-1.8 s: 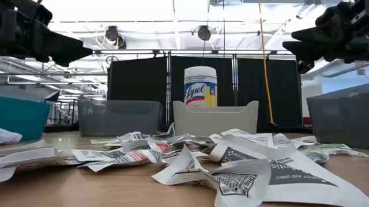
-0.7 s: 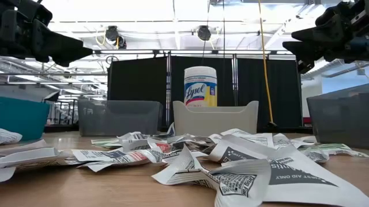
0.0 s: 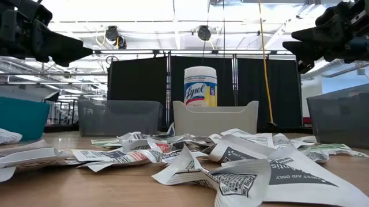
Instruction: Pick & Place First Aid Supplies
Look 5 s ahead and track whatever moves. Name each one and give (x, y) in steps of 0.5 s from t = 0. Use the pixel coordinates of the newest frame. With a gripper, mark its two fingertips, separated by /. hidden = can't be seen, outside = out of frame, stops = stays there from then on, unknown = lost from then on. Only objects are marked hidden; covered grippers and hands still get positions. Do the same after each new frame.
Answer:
robot's left gripper: (94, 51)/(85, 44) (94, 51)/(85, 44) (94, 51)/(85, 44) (94, 51)/(85, 44) (94, 51)/(85, 44) (93, 33)/(83, 18) (95, 45)/(93, 31) (94, 46)/(94, 32) (94, 33)/(86, 16) outside (134, 30)/(132, 22)
robot's right gripper: (292, 55)/(285, 63) (292, 55)/(285, 63) (292, 55)/(285, 63) (292, 55)/(285, 63) (292, 55)/(285, 63) (293, 36)/(285, 45) (294, 28)/(286, 37) (290, 37)/(283, 45) (296, 28)/(286, 37) outside (258, 8)/(253, 13)

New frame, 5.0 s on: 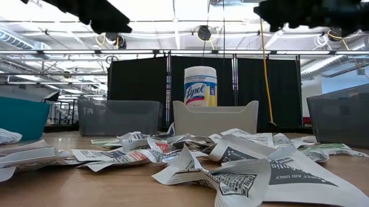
robot's left gripper: (134, 30)/(132, 22) (130, 52)/(125, 44) (125, 83)/(118, 78) (116, 128)/(115, 127) (113, 132)/(113, 133) (106, 134)/(103, 139) (100, 139)/(99, 141) (100, 140)/(98, 143) (99, 141)/(96, 143) (116, 138)/(123, 134) (106, 150)/(112, 150)
robot's right gripper: (258, 8)/(253, 13) (240, 45)/(235, 48) (228, 60)/(223, 59) (229, 56)/(224, 54) (229, 56)/(224, 54) (230, 56)/(224, 54) (234, 56)/(227, 54) stops

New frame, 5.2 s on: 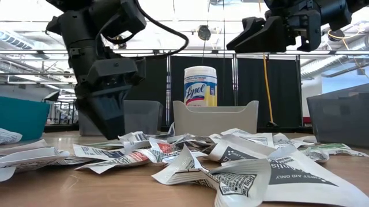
green and white packet: (104, 144) (96, 144) (96, 144) (95, 144) (92, 138) (94, 124) (95, 109) (114, 90) (123, 84) (123, 95) (122, 110)
robot's left gripper: (111, 145)/(118, 143) (121, 111)/(125, 108) (107, 128)/(99, 129) (109, 142)/(97, 147) (104, 146)/(99, 149) (102, 137)/(99, 138) (105, 111)/(102, 112) (126, 78)/(125, 79) (128, 89)/(128, 89) (129, 88)/(128, 90) (119, 82)/(117, 83)
robot's right gripper: (233, 55)/(227, 53) (233, 55)/(227, 54) (233, 56)/(227, 54) (237, 62)/(230, 60) (238, 63)/(231, 62) (238, 63)/(231, 62) (237, 63)/(231, 61) (236, 60)/(229, 58) (236, 61)/(230, 59) (235, 59)/(229, 57) (233, 54)/(227, 52)

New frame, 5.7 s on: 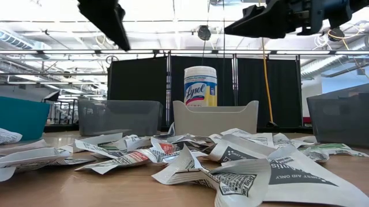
translucent gray bin: (120, 118) (120, 118) (120, 118) (120, 118) (118, 113) (116, 107) (115, 106) (115, 106) (120, 114) (123, 118) (123, 119)
robot's left gripper: (134, 53)/(131, 52) (141, 113)/(140, 117) (142, 123)/(141, 126) (131, 138)/(129, 143) (125, 142)/(122, 144) (120, 136)/(117, 138) (124, 107)/(121, 111) (124, 93)/(122, 99) (126, 71)/(126, 79) (128, 71)/(129, 77) (140, 90)/(141, 92)
robot's right gripper: (231, 36)/(225, 37) (244, 56)/(236, 54) (251, 60)/(242, 57) stops

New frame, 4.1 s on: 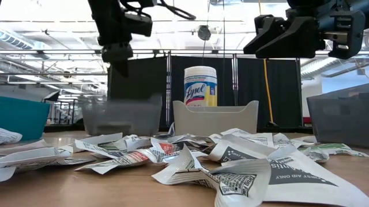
robot's left gripper: (125, 69)/(126, 76) (133, 76)/(134, 81) (140, 93)/(142, 94) (145, 104)/(146, 105) (146, 105)/(146, 105) (144, 102)/(144, 103) (133, 72)/(132, 70) (132, 96)/(133, 94) (131, 117)/(138, 115) (126, 122)/(131, 121) (121, 132)/(126, 133)
robot's right gripper: (254, 60)/(244, 58) (254, 60)/(244, 57) (254, 61)/(244, 58) (254, 62)/(244, 59) (254, 62)/(244, 59) (255, 62)/(244, 59) (254, 69)/(245, 67) (249, 64)/(241, 61) (252, 68)/(243, 65) stops

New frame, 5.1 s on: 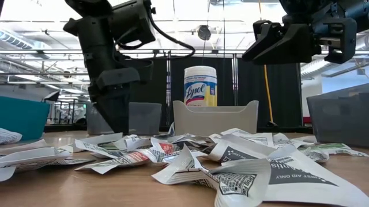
green and white packet: (128, 138) (128, 138) (128, 138) (125, 122) (123, 105) (123, 91) (121, 92) (122, 93) (122, 108) (122, 126) (122, 130)
robot's left gripper: (120, 135)/(125, 136) (118, 141)/(122, 144) (118, 141)/(120, 143) (118, 136)/(120, 137) (119, 107)/(121, 106) (121, 89)/(124, 90) (120, 95)/(120, 95) (120, 95)/(120, 95) (120, 95)/(121, 95) (117, 95)/(119, 95) (96, 92)/(95, 89)

